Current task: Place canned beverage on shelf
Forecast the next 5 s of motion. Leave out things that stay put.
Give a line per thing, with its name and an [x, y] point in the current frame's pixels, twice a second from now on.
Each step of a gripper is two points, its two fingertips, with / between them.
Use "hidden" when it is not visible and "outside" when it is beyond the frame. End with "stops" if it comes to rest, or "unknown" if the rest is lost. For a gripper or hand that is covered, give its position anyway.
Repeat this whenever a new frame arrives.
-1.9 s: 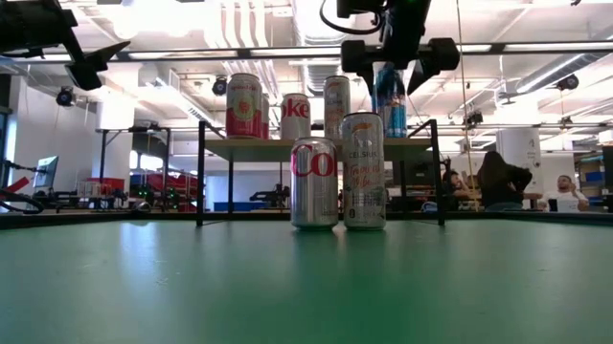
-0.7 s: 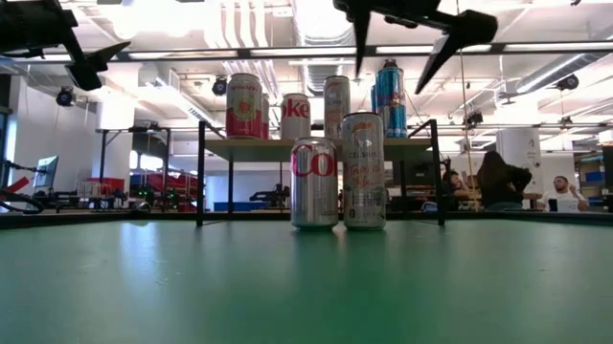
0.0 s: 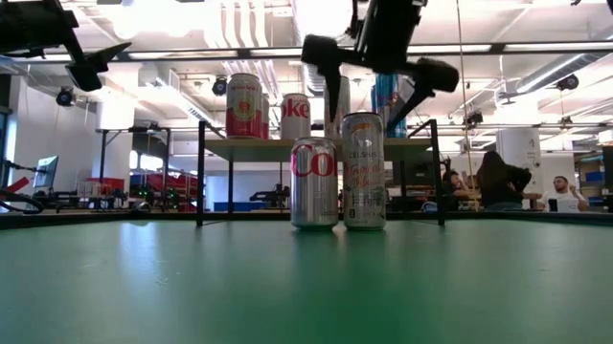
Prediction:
tall white Celsius can: [364, 172] [365, 171] [370, 170] [355, 115] [351, 85] [350, 84] [347, 93] [343, 97] stops
robot's right gripper: [329, 122]/[381, 135] [331, 144]/[379, 153] [346, 143]/[381, 150] [337, 99]/[372, 106] [332, 51]/[363, 58] [336, 63]/[364, 68] [333, 72]/[360, 77] [331, 76]/[359, 81] stops

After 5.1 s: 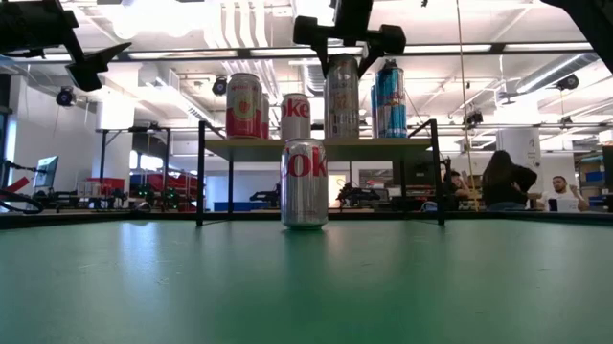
silver Diet Coke can: [305, 184] [305, 184] [305, 184] [305, 184] [305, 184] [305, 184] [305, 184] [304, 184] [303, 184] [297, 184] [292, 173]
robot's right gripper: [329, 77]/[357, 81] [323, 80]/[359, 85] [321, 73]/[363, 79] [301, 78]/[354, 94] [283, 100]/[339, 123] [282, 132]/[335, 149] [269, 146]/[317, 162] [283, 167]/[328, 180] [277, 162]/[320, 173] [261, 183]/[304, 191] [268, 179]/[305, 188]

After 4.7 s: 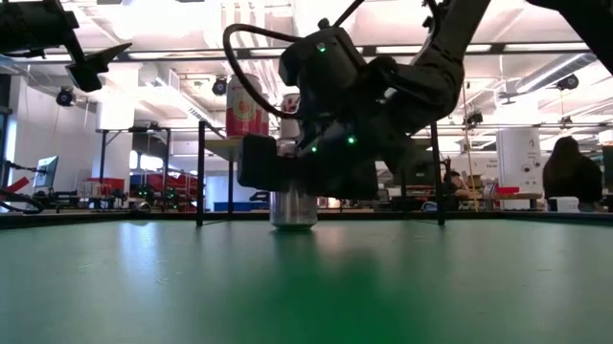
silver Diet Coke can: [293, 184] [291, 166] [287, 104] [288, 83] [289, 88] [290, 97] [290, 106] stops
robot's right gripper: [259, 182]/[301, 190] [273, 174]/[310, 184] [259, 103]/[296, 113] [272, 72]/[305, 84] [272, 90]/[303, 100] [275, 103]/[304, 112] [271, 108]/[301, 115] [273, 106]/[308, 114] [273, 98]/[312, 105] [266, 89]/[311, 98] [269, 85]/[322, 105]

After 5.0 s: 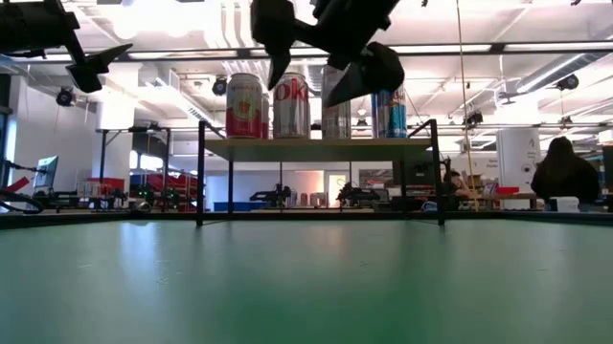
robot's right gripper: [269, 85]/[322, 105] [344, 71]/[382, 81] [388, 47]/[400, 74] [457, 40]/[446, 69] [484, 46]/[464, 72] [506, 53]/[478, 81] [513, 66]/[481, 88] [511, 79]/[479, 96] [510, 86]/[478, 102] stops

